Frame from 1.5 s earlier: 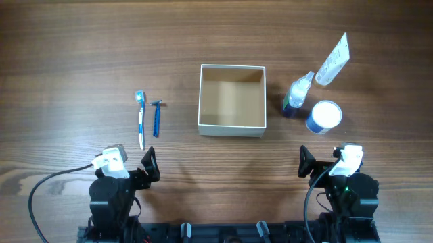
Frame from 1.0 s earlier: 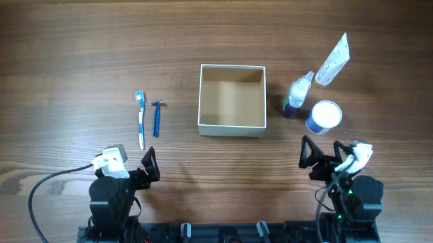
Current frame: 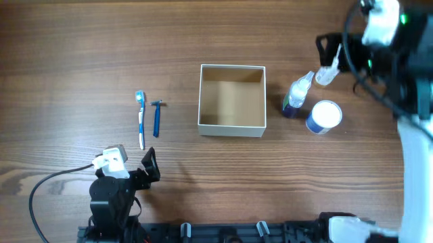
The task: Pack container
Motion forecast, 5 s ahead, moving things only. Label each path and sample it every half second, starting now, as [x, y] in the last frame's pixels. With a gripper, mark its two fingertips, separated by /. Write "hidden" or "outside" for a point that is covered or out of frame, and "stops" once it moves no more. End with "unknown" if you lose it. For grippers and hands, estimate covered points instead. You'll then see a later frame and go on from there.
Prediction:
white tube with gold cap: [333, 61] [332, 62] [331, 63] [318, 55] [285, 58] [255, 69] [253, 76] [246, 111] [228, 107] stops
robot's right gripper: [319, 39]/[359, 38] [329, 44]/[361, 47] [341, 53]/[342, 54] [353, 27]/[353, 27] [284, 54]/[284, 54] [259, 52]/[259, 52] [262, 41]/[265, 41] [259, 42]/[270, 41] [250, 48]/[268, 45] [257, 63]/[273, 63] [227, 114]/[247, 108]

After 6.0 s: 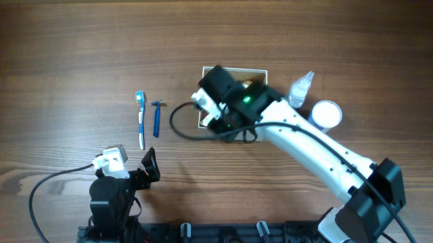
white tube with gold cap: [228, 107] [228, 107] [228, 107] [228, 107] [229, 106] [230, 105] [235, 102] hidden [261, 81] stops
robot's right gripper: [217, 131]/[228, 115] [219, 136]/[228, 120] [216, 132]/[225, 118] [217, 132]/[224, 120] [220, 130]/[225, 123] [221, 127]/[222, 125] [223, 122]/[223, 122] [226, 105]/[227, 105] [255, 76]/[255, 76] [273, 73]/[273, 73] [268, 82]/[284, 80]

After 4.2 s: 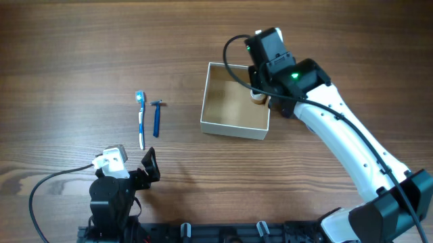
robot's right gripper: [269, 70]/[270, 70] [273, 79]/[277, 78] [266, 80]/[290, 77] [314, 75]/[347, 85] [315, 85]/[341, 95] [292, 82]/[318, 88] [292, 87]/[313, 92] [293, 86]/[313, 91] [290, 89]/[310, 93] [294, 91]/[307, 93] [307, 92]/[321, 94]

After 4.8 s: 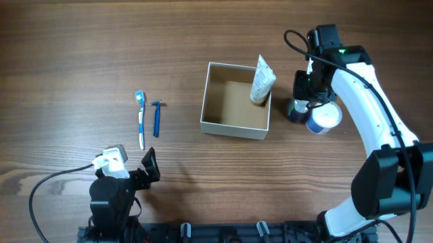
clear pump bottle with blue liquid: [300, 101] [282, 100] [264, 100] [250, 100] [252, 106] stops
blue jar with white lid: [324, 117] [324, 117] [324, 117] [324, 117] hidden hidden [324, 117] [324, 117] [324, 117] [325, 116] [321, 108]
robot's right gripper: [299, 95]/[312, 97] [298, 95]/[313, 95] [250, 87]/[263, 82] [243, 94]/[254, 87] [245, 104]/[257, 96] [243, 98]/[263, 86] [303, 93]/[340, 100] [307, 105]/[340, 115] [314, 106]/[346, 117] [313, 114]/[337, 122] [314, 104]/[341, 110]

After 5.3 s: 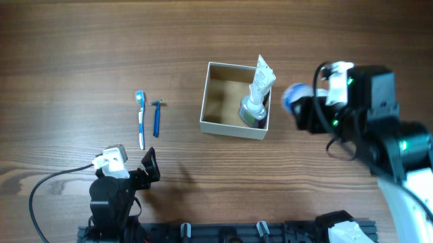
blue jar with white lid: [304, 99] [234, 97] [222, 76] [221, 82] stops
robot's left gripper: [120, 155]/[152, 149] [120, 155]/[152, 149] [120, 155]/[152, 149] [120, 155]/[152, 149] [120, 155]/[152, 149] [120, 155]/[152, 149] [120, 155]/[152, 149] [120, 155]/[152, 149] [119, 152]/[151, 147] [117, 142]/[148, 134] [98, 102]/[131, 85]
robot's right gripper: [292, 106]/[321, 104] [228, 109]/[253, 95] [217, 86]/[240, 70] [214, 92]/[235, 77] [215, 92]/[234, 76] [214, 87]/[233, 69] [213, 86]/[235, 65] [230, 49]/[268, 35] [344, 30]/[377, 52] [348, 32]/[379, 56] [348, 32]/[379, 56]

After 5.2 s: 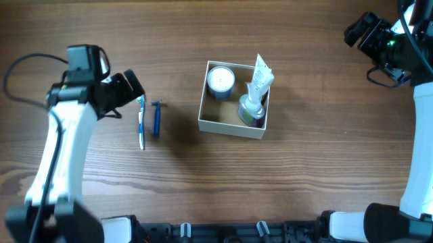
blue and white toothbrush: [141, 119] [141, 119] [141, 119] [141, 119] [139, 117] [175, 86] hidden [226, 88] [230, 100] stops
robot's left gripper: [111, 103]/[140, 87] [127, 113]/[147, 105] [132, 116]/[146, 112] [137, 116]/[146, 115] [140, 121]/[140, 121] [172, 67]/[173, 67] [228, 47]/[228, 48] [233, 77]/[233, 78] [232, 81]/[240, 93] [208, 81]/[223, 91] [149, 106]/[165, 104]

